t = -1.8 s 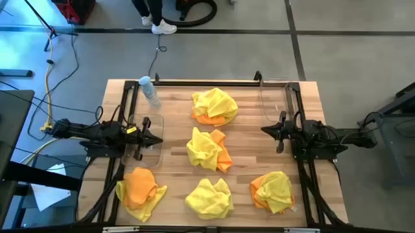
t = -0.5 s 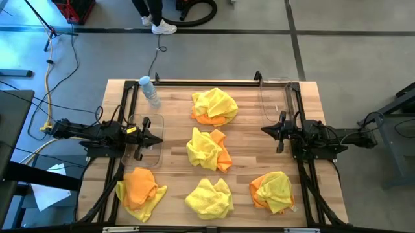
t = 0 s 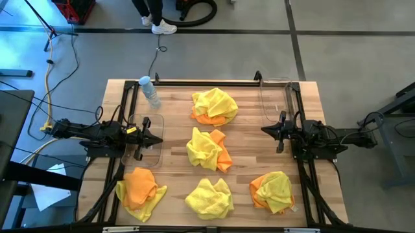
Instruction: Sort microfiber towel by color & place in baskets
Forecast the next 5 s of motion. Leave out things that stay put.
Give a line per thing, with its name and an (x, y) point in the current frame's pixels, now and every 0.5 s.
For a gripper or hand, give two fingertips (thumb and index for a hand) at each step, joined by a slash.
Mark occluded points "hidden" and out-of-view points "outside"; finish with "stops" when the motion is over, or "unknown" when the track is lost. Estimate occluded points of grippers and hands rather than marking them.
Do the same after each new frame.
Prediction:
yellow microfiber towel: (215, 103) (215, 103) (215, 103) (215, 103) (215, 103) (215, 103) (215, 103) (215, 103) (216, 103) (216, 102) (204, 109)
robot's left gripper: (163, 142)/(163, 142) (163, 142)/(163, 142) (163, 141)/(163, 141) (161, 132)/(161, 132) (170, 121)/(170, 121) (202, 110)/(202, 110) (219, 95)/(221, 100) (216, 97)/(220, 102) (212, 105)/(214, 108) (212, 103)/(212, 103) (193, 100)/(193, 100)

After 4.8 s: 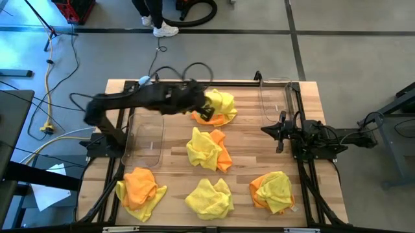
yellow microfiber towel: (216, 102) (186, 119) (157, 135) (148, 145) stops
hand on the left: outside outside outside outside outside (286, 6)/(283, 10) (321, 32)/(316, 37) (356, 78)/(350, 82) (375, 106)/(367, 109) outside outside
hand on the right: outside outside outside outside outside outside (318, 17)/(311, 25) (358, 53)/(350, 63) (385, 78)/(379, 89) outside outside
robot's left gripper: (204, 99)/(204, 99) (167, 114)/(167, 114) (146, 131)/(146, 131) (137, 139)/(137, 139) (146, 142)/(146, 142) (146, 140)/(147, 145) (144, 139)/(144, 145) (148, 135)/(150, 141) (170, 129)/(173, 134) (190, 132)/(194, 136) (197, 130)/(200, 136)
robot's right gripper: (261, 129)/(261, 129) (261, 129)/(261, 129) (261, 129)/(261, 129) (261, 129)/(261, 129) (261, 129)/(261, 129) (261, 129)/(261, 129) (261, 129)/(261, 129) (261, 129)/(261, 129) (261, 129)/(261, 129) (261, 127)/(261, 127) (263, 114)/(263, 114)

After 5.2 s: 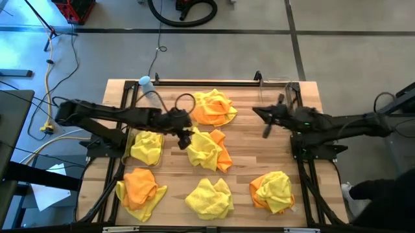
orange microfiber towel: (211, 111) (211, 111) (211, 111) (211, 110) (211, 109) (212, 104) (252, 88) (267, 98) (279, 106) stops
robot's left gripper: (191, 127)/(194, 133) (171, 119)/(173, 126) (159, 115)/(160, 122) (157, 116)/(158, 123) (157, 116)/(158, 123) (157, 114)/(158, 121) (156, 111)/(158, 118) (159, 109)/(161, 115) (164, 111)/(166, 117) (167, 113)/(169, 119) (169, 112)/(171, 118)
robot's right gripper: (252, 108)/(252, 108) (224, 100)/(225, 99) (210, 108)/(214, 100) (216, 113)/(219, 107) (218, 107)/(218, 107) (224, 99)/(224, 99) (265, 90)/(265, 90) (284, 99)/(284, 99) (281, 102)/(281, 102) (277, 106)/(277, 104) (280, 102)/(283, 97)

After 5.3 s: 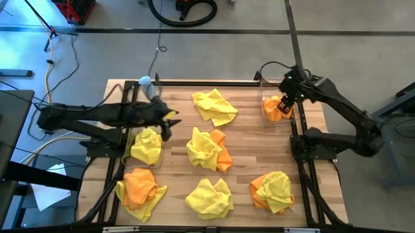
yellow microfiber towel: (204, 149) (204, 149) (204, 149) (204, 149) (196, 146) (175, 136) (158, 128) (156, 131) (154, 133) stops
robot's left gripper: (179, 114)/(182, 120) (201, 131)/(202, 138) (201, 151)/(200, 158) (194, 152)/(194, 155) (192, 142)/(192, 142) (170, 116)/(170, 116) (145, 100)/(145, 100) (140, 111)/(140, 111) (139, 123)/(139, 123) (130, 108)/(130, 108) (132, 141)/(132, 141)
robot's right gripper: (283, 100)/(287, 95) (281, 102)/(286, 98) (281, 102)/(286, 97) (281, 103)/(285, 98) (274, 104)/(277, 99) (263, 104)/(266, 100) (246, 109)/(249, 105) (231, 111)/(235, 107) stops

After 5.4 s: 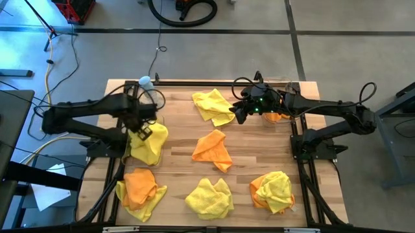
robot's left gripper: (136, 127)/(136, 127) (156, 126)/(156, 126) (151, 132)/(151, 132) (148, 133)/(152, 134) (147, 128)/(153, 129) (144, 128)/(151, 129) (144, 137)/(149, 140) (143, 128)/(147, 134) (142, 126)/(145, 131) (148, 136)/(153, 139) (152, 135)/(158, 136)

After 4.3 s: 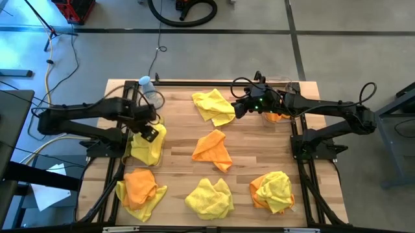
orange microfiber towel: (213, 150) (213, 150) (213, 150) (213, 150) (213, 150) (214, 151) (222, 146) (242, 117) (280, 83) (276, 95) (275, 98)
robot's left gripper: (145, 131)/(150, 135) (151, 137)/(157, 138) (152, 130)/(158, 132) (155, 135)/(160, 139) (155, 133)/(158, 138) (149, 124)/(152, 130) (149, 123)/(151, 129) (148, 122)/(151, 127) (148, 118)/(152, 122) stops
robot's right gripper: (231, 104)/(236, 102) (232, 105)/(236, 101) (231, 115)/(233, 110) (224, 131)/(225, 125) (215, 144)/(216, 138) (217, 150)/(218, 145) (220, 141)/(220, 141) (250, 115)/(250, 115) (291, 86)/(291, 86) (280, 98)/(280, 98) (275, 101)/(277, 101)

